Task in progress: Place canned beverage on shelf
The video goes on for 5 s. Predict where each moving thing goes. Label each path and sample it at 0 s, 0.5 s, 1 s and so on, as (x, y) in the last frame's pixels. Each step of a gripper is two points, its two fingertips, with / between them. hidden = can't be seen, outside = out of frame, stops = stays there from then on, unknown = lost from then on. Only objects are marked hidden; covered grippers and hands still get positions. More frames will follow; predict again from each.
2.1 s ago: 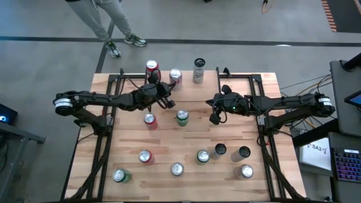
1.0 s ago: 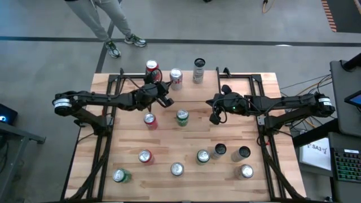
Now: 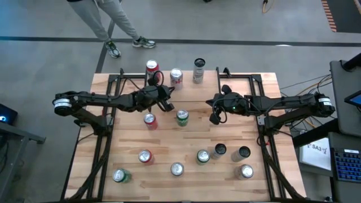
robot's left gripper: (175, 87)/(175, 87) (174, 83)/(174, 83) (174, 81)/(174, 81) (175, 79)/(175, 79) (178, 84)/(178, 84) (177, 82)/(177, 82) (175, 81)/(175, 81) (172, 78)/(172, 78) (173, 78)/(173, 78) (179, 84)/(179, 84) (178, 80)/(178, 80)

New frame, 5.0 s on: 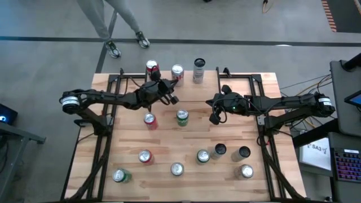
robot's left gripper: (178, 80)/(178, 80) (174, 79)/(174, 79) (172, 76)/(172, 76) (174, 76)/(174, 76) (171, 74)/(171, 74) (174, 75)/(174, 75) (174, 74)/(174, 74) (176, 74)/(176, 74) (177, 74)/(177, 74) (174, 78)/(174, 78) (163, 79)/(163, 79)
robot's right gripper: (205, 102)/(205, 102) (205, 102)/(205, 102) (205, 102)/(205, 102) (205, 102)/(205, 102) (205, 102)/(205, 102) (205, 102)/(205, 102) (205, 102)/(205, 102) (205, 102)/(205, 102) (205, 102)/(205, 102) (205, 102)/(205, 102) (197, 95)/(197, 95)

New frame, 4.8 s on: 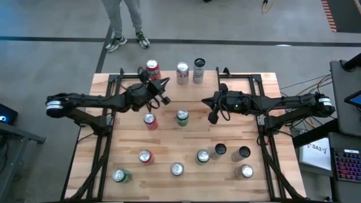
robot's left gripper: (169, 78)/(169, 78) (156, 78)/(156, 78) (144, 78)/(144, 78) (142, 79)/(142, 79) (144, 80)/(144, 80) (144, 80)/(144, 80) (144, 80)/(144, 80) (144, 80)/(144, 80) (144, 80)/(144, 80) (144, 80)/(144, 80) (154, 89)/(154, 89)
robot's right gripper: (201, 100)/(201, 100) (189, 83)/(189, 83) (181, 62)/(181, 62) (179, 61)/(179, 61) (180, 64)/(180, 64) (179, 68)/(179, 68) (177, 69)/(177, 69) (175, 71)/(175, 71) (176, 69)/(176, 69) (176, 69)/(176, 69) (186, 87)/(186, 87)

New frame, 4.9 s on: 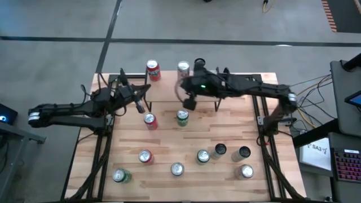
robot's left gripper: (151, 86)/(151, 86) (161, 103)/(161, 103) (163, 113)/(163, 113) (147, 121)/(147, 121) (147, 119)/(152, 126) (145, 115)/(153, 125) (146, 114)/(154, 123) stops
robot's right gripper: (181, 85)/(181, 85) (196, 96)/(196, 96) (200, 101)/(200, 101) stops

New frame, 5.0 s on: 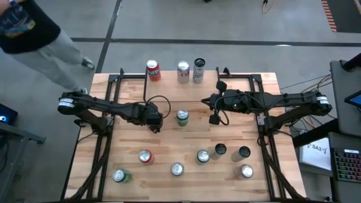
red soda can: hidden hidden hidden (164, 114) (164, 103) (162, 93) (159, 89) (158, 88) stops
robot's left gripper: (147, 114)/(155, 122) (147, 115)/(155, 122) (152, 116)/(159, 124) (158, 111)/(164, 120) (159, 92)/(166, 102) (155, 82)/(163, 90) (154, 79)/(162, 86) stops

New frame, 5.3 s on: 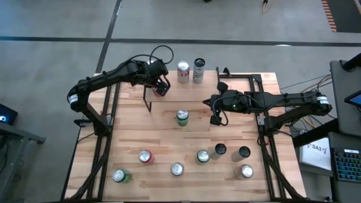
robot's left gripper: (152, 78)/(162, 86) (153, 77)/(163, 85) (153, 75)/(164, 85) (149, 68)/(160, 78) (150, 61)/(162, 73) (155, 72)/(165, 85) (141, 77)/(151, 89) (141, 85)/(145, 90) (146, 87)/(146, 87) stops
robot's right gripper: (202, 102)/(202, 102) (202, 102)/(202, 102) (202, 102)/(202, 102) (200, 101)/(200, 101) (197, 101)/(197, 101) (182, 104)/(182, 104) (164, 94)/(164, 94) (163, 88)/(163, 88) (167, 81)/(167, 81) (164, 81)/(164, 81) (162, 80)/(162, 80)

